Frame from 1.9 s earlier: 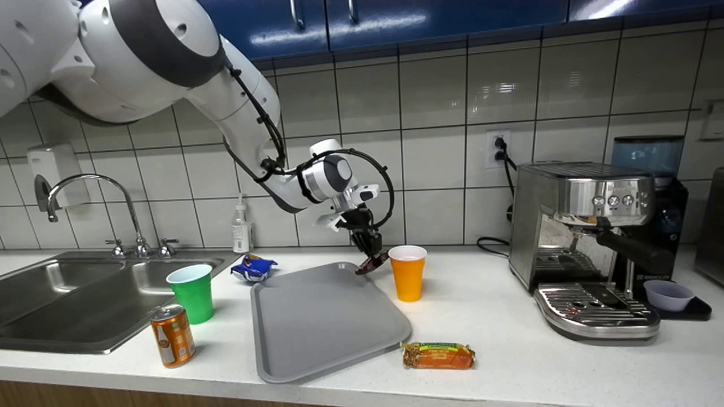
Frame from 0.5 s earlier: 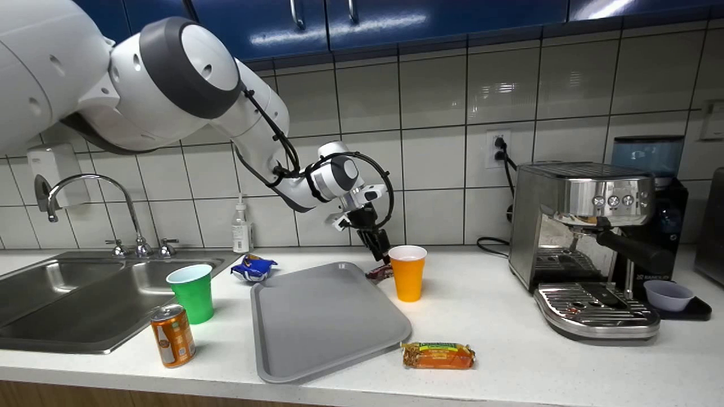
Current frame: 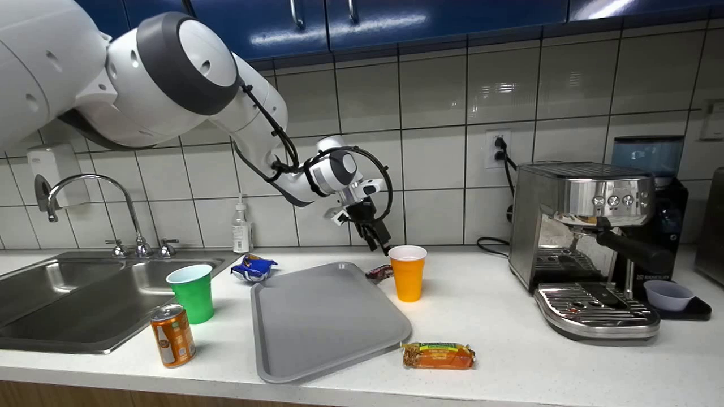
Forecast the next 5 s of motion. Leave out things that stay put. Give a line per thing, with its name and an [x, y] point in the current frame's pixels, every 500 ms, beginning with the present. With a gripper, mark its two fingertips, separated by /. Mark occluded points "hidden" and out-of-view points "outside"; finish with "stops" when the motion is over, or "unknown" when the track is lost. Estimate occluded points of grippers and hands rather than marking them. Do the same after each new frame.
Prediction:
orange plastic cup: [407, 272] [407, 272] [407, 272] [407, 272] [407, 272] [407, 272] [407, 272] [404, 270] [389, 257] [360, 252] [338, 256]
gripper: [390, 254]/[375, 251] [390, 243]/[375, 240] [391, 237]/[375, 233] [395, 239]/[379, 235] [403, 246]/[387, 241] [411, 255]/[395, 249] [408, 255]/[401, 252] [400, 251]/[400, 251] [386, 238]/[386, 237] [354, 232]/[354, 232] [323, 236]/[322, 236]

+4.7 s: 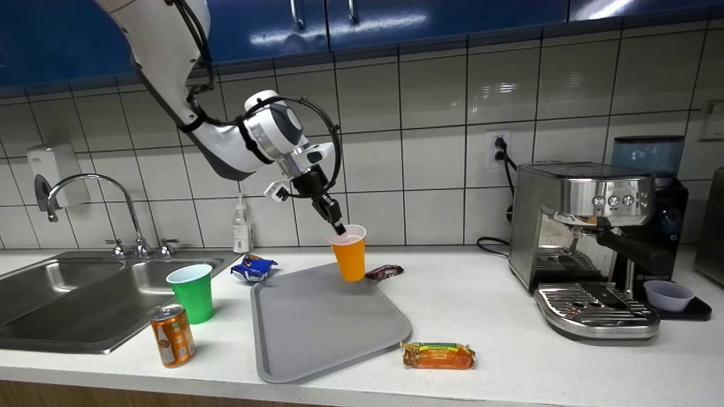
orange plastic cup: [350, 252] [332, 258] [314, 265] [308, 269] stops
gripper: [343, 233]/[342, 233] [316, 239]/[315, 239] [306, 247]/[305, 247] [306, 244]/[298, 242] [296, 236]/[281, 234] [284, 226]/[267, 225] [273, 225]/[255, 226] [259, 228]/[240, 229] [250, 227]/[228, 229] [237, 230]/[211, 233] [216, 238]/[184, 240]

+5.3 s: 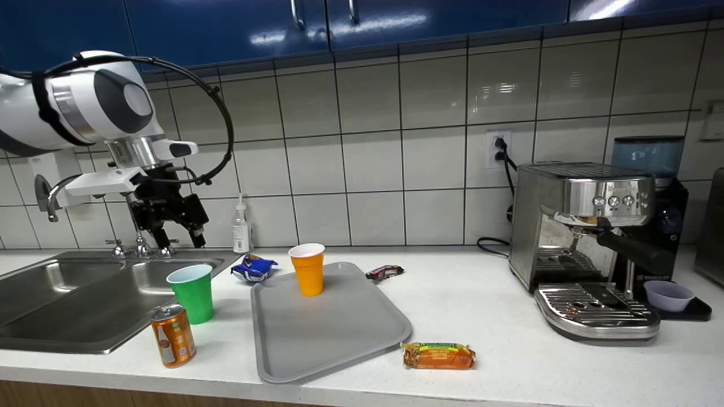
orange soda can: [172, 336] [172, 336] [172, 336] [172, 336] [172, 336] [172, 336] [172, 336] [173, 336] [179, 330] [194, 314] [213, 297]
gripper: [201, 245]/[167, 247] [187, 256]/[150, 260] [182, 268]/[144, 273] [183, 285]/[145, 290] [186, 297]/[149, 301] [187, 307]/[150, 311] [188, 315]/[152, 318] [185, 324]/[157, 326] [188, 319]/[164, 321] [203, 303]/[180, 305] [219, 286]/[200, 288]

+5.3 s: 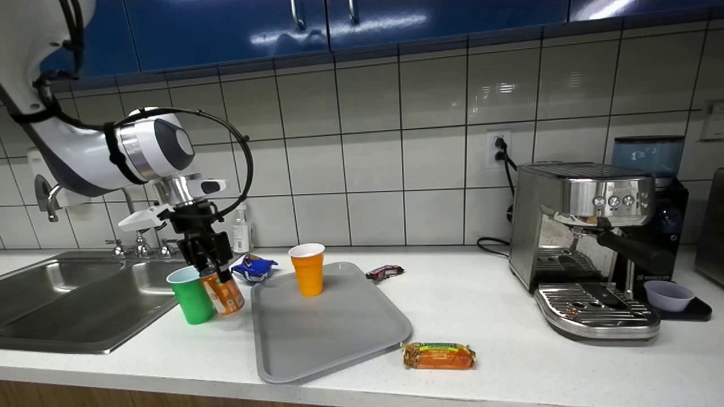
orange soda can: [222, 289] [242, 287] [264, 291] [275, 301] [279, 304] stops
gripper: [227, 281]/[210, 281] [246, 279]/[230, 279] [269, 282]/[252, 281] [283, 293]/[265, 290] [294, 288]/[268, 284] [307, 273]/[281, 270] [327, 259]/[302, 255] [351, 264]/[328, 257] [376, 274]/[354, 264] [401, 289]/[379, 275] [415, 309]/[396, 289]

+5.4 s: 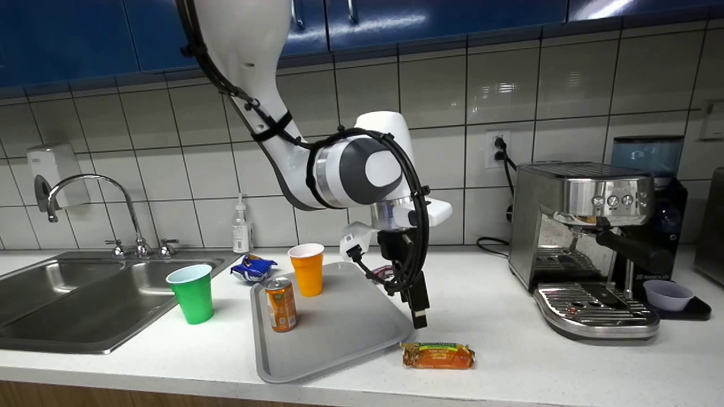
orange granola bar: [438, 356] [438, 356] [438, 356] [438, 355] [445, 350] [428, 330] [401, 305] [375, 280] [342, 285] [332, 298] [327, 311]
gripper: [423, 326]/[407, 303] [427, 343]/[414, 318] [430, 357]/[419, 331] [430, 363]/[421, 340] [435, 362]/[430, 349] [440, 336]/[434, 325] [409, 302]/[403, 293] [370, 287]/[365, 280] [336, 292]/[330, 286] [323, 307]/[318, 301] [322, 318]/[317, 312]

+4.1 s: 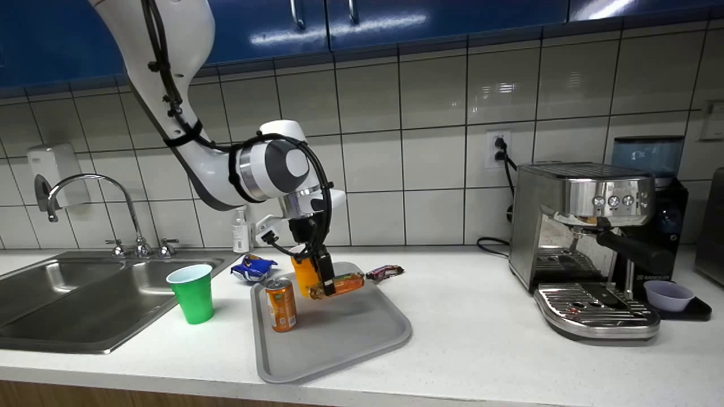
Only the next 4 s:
orange granola bar: [337, 286] [332, 299] [327, 312] [328, 319] [329, 326] stops
gripper: [332, 293]/[327, 287] [323, 309]/[318, 304] [322, 318]/[316, 312] [328, 307]/[316, 296] [334, 284]/[320, 274] [329, 262]/[311, 254] [316, 243]/[295, 238] [305, 226]/[280, 222] [301, 212]/[273, 210]

